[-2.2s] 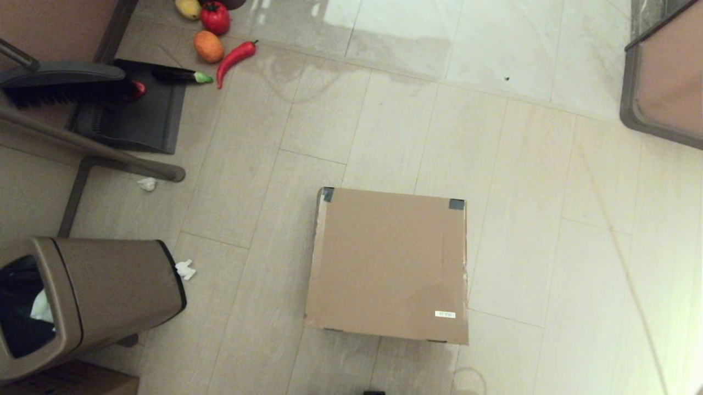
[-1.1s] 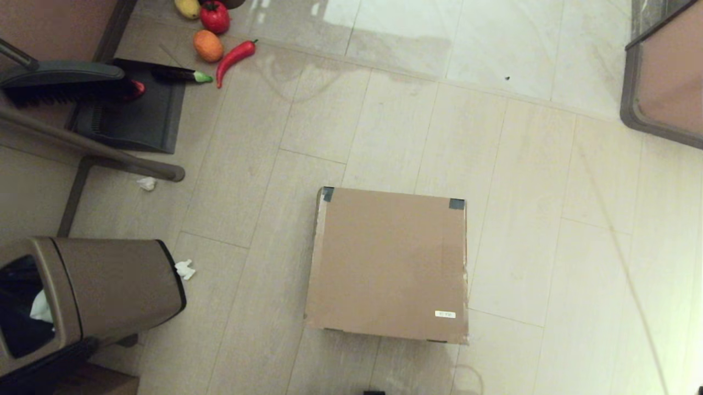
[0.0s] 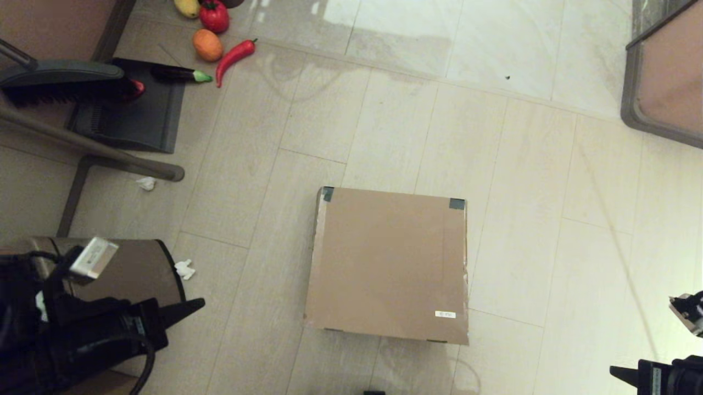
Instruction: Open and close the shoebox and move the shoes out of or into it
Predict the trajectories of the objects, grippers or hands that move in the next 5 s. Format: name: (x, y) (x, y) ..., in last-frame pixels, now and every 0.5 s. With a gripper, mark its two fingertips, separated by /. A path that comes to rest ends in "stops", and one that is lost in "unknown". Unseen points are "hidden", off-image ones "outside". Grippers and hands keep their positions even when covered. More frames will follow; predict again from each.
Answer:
robot's left gripper: (193, 305)/(194, 305) (226, 297)/(228, 297) (262, 297)/(263, 297) (278, 289)/(279, 288) (285, 278)/(287, 277) (290, 279)/(291, 278) (303, 283)/(305, 283) (305, 286)/(306, 286) (306, 287)/(307, 287) (305, 282)/(307, 282) (305, 275)/(306, 275)
robot's right gripper: (610, 365)/(612, 365) (570, 323)/(571, 324) (542, 321)/(544, 321) (519, 303)/(521, 303) (489, 292)/(491, 293) (474, 294)/(475, 295) (471, 297)/(472, 297) (463, 296)/(464, 296) (458, 291)/(459, 291) (461, 291)/(462, 292) (465, 302)/(466, 302)

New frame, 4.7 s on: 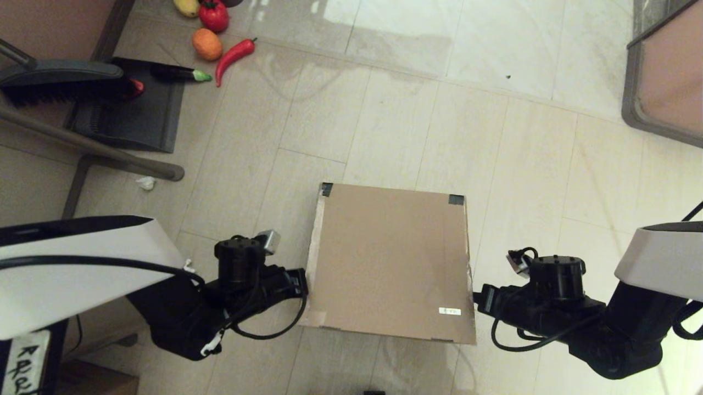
brown cardboard shoebox: (390, 263) (391, 265) (390, 267) (389, 269) (388, 268) (383, 267) (380, 263) (378, 254) (379, 236) (384, 195) (381, 180)
robot's left gripper: (306, 280)/(307, 280) (305, 272)/(306, 272) (305, 269)/(306, 269) (305, 264)/(306, 264) (303, 261)/(304, 261) (291, 243)/(292, 243) (255, 205)/(257, 205) (222, 197)/(224, 197) (226, 207)/(227, 206) (228, 212)/(229, 212) (240, 225)/(242, 224)
robot's right gripper: (464, 295)/(465, 295) (467, 308)/(468, 309) (466, 312)/(467, 312) (455, 318)/(456, 319) (453, 312)/(454, 312) (453, 311)/(454, 311) (453, 300)/(454, 301) (458, 278)/(459, 279) (463, 246)/(463, 247) (484, 164)/(484, 166) (479, 163)/(479, 164)

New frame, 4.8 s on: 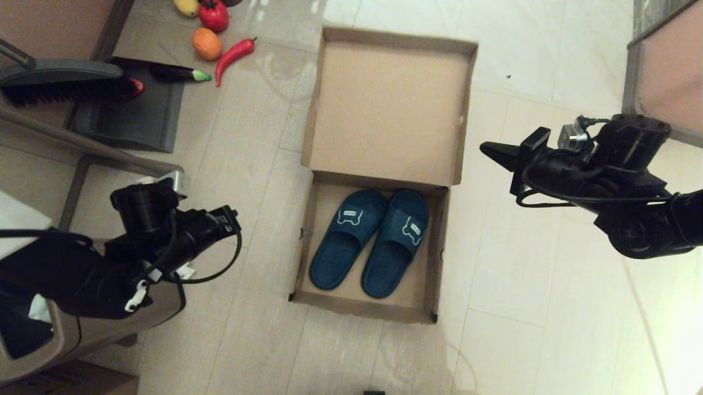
brown cardboard shoebox: (382, 174) (379, 188) (377, 199) (383, 199) (402, 201) (415, 203) stops
blue slipper: (347, 238) (347, 238) (347, 238) (353, 239) (370, 241) (382, 244) stops
blue slipper: (395, 242) (395, 242) (395, 242) (402, 243) (420, 244) (433, 246) stops
robot's left gripper: (232, 219)/(233, 218) (261, 235)/(263, 235) (281, 232)/(282, 232) (308, 224)/(309, 223) (328, 226)/(329, 226) (321, 231)/(322, 231) (273, 221)/(274, 221) (252, 208)/(253, 207) (241, 205)/(242, 205) (237, 205)/(238, 205) (234, 211)/(236, 210)
robot's right gripper: (485, 144)/(484, 146) (480, 192)/(481, 192) (471, 213)/(473, 213) (486, 240)/(488, 240) (474, 241)/(475, 241) (456, 253)/(457, 253) (427, 264)/(443, 263) (400, 273)/(433, 269) (391, 269)/(429, 264) (383, 261)/(422, 256) (385, 252)/(424, 249)

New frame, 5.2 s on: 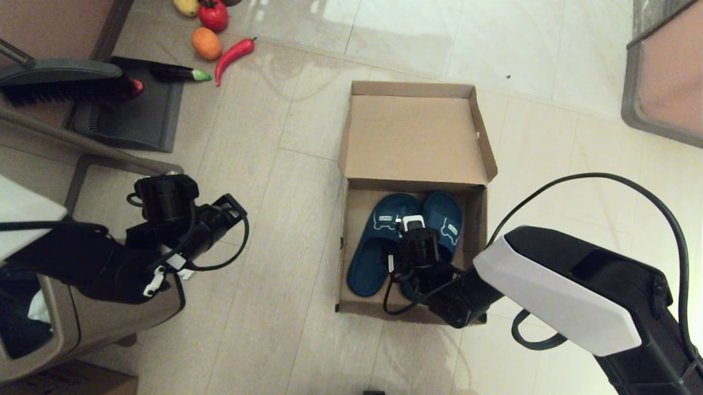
brown cardboard shoebox: (415, 203) (413, 201) (407, 197) stops
blue slipper: (382, 244) (381, 243) (380, 242) (383, 245) (389, 249) (393, 242) (405, 226) (454, 211) (502, 197) (525, 199) (517, 221)
blue slipper: (433, 246) (431, 244) (424, 241) (428, 239) (437, 240) (441, 230) (456, 215) (506, 204) (556, 192) (580, 197) (570, 218)
robot's left gripper: (233, 214)/(235, 213) (231, 215)/(232, 214) (227, 215)/(228, 215) (227, 217)/(228, 216) (227, 217)/(228, 216) (228, 218)/(229, 217) (229, 219)/(230, 218) (229, 221)/(230, 220) (256, 220)/(257, 219) (284, 218)/(285, 217) (295, 217)/(296, 216)
robot's right gripper: (384, 247)/(423, 244) (381, 244)/(419, 241) (392, 238)/(407, 237) (405, 238)/(409, 238) (411, 240)/(415, 239) (416, 232)/(421, 232) (425, 215)/(430, 214) (474, 180)/(479, 180) (541, 176)/(546, 177) (557, 193)/(563, 193) (539, 219)/(544, 219)

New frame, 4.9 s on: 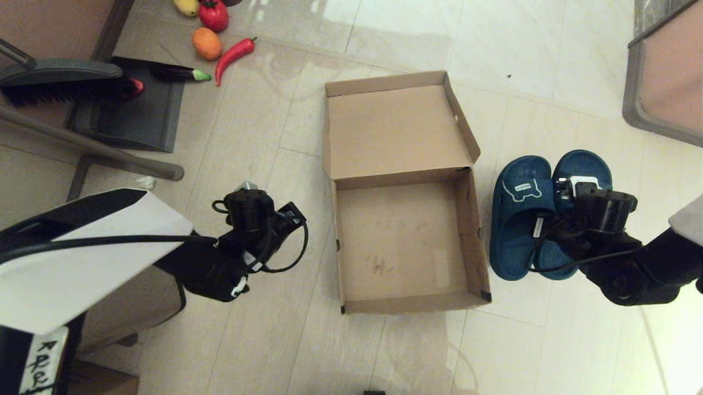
blue slipper: (521, 216) (507, 235) (505, 248) (503, 248) (500, 248) (490, 243) stops
blue slipper: (574, 214) (558, 230) (553, 242) (552, 241) (548, 242) (535, 240) (528, 238) stops
robot's left gripper: (292, 215)/(293, 215) (297, 219)/(298, 219) (292, 218)/(293, 217) (290, 217)/(291, 216) (289, 216)/(290, 215) (287, 215)/(288, 214) (275, 217)/(276, 216) (240, 247)/(242, 246) (200, 254)/(201, 253) (180, 249)/(181, 248) (168, 250)/(169, 249)
robot's right gripper: (547, 212)/(552, 213) (511, 236)/(515, 236) (532, 243)/(536, 243) (527, 242)/(532, 242) (521, 241)/(534, 241) (507, 240)/(540, 241) (511, 256)/(555, 257) (513, 293)/(566, 292) (500, 278)/(550, 279) (488, 264)/(534, 265) (494, 245)/(537, 247)

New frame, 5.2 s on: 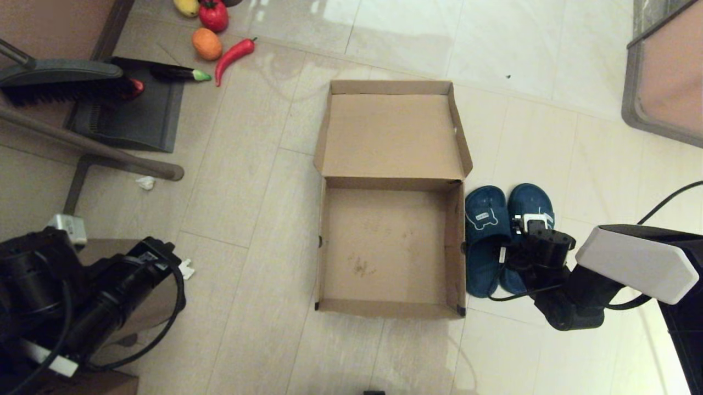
brown cardboard shoebox: (392, 200) (390, 199) (392, 197) (392, 195) (386, 194) (369, 192) stops
blue slipper: (485, 240) (483, 237) (484, 233) (493, 231) (491, 229) (469, 211) (425, 214) (377, 211) (348, 232) (344, 247) (344, 254)
blue slipper: (528, 238) (524, 237) (525, 235) (538, 234) (542, 230) (524, 207) (481, 201) (429, 199) (395, 218) (389, 235) (385, 242)
robot's left gripper: (166, 251)/(168, 250) (165, 253)/(167, 252) (167, 254)/(168, 253) (168, 251)/(169, 250) (178, 245)/(179, 244) (204, 241)/(205, 241) (212, 244)/(213, 243) (209, 243)/(210, 242) stops
robot's right gripper: (496, 237)/(539, 239) (492, 225)/(534, 228) (501, 223)/(527, 225) (514, 226)/(520, 227) (519, 222)/(526, 222) (496, 193)/(503, 192) (456, 188)/(463, 186) (400, 194)/(408, 192) (368, 216)/(374, 214) (363, 232)/(369, 230) (357, 241)/(380, 236)

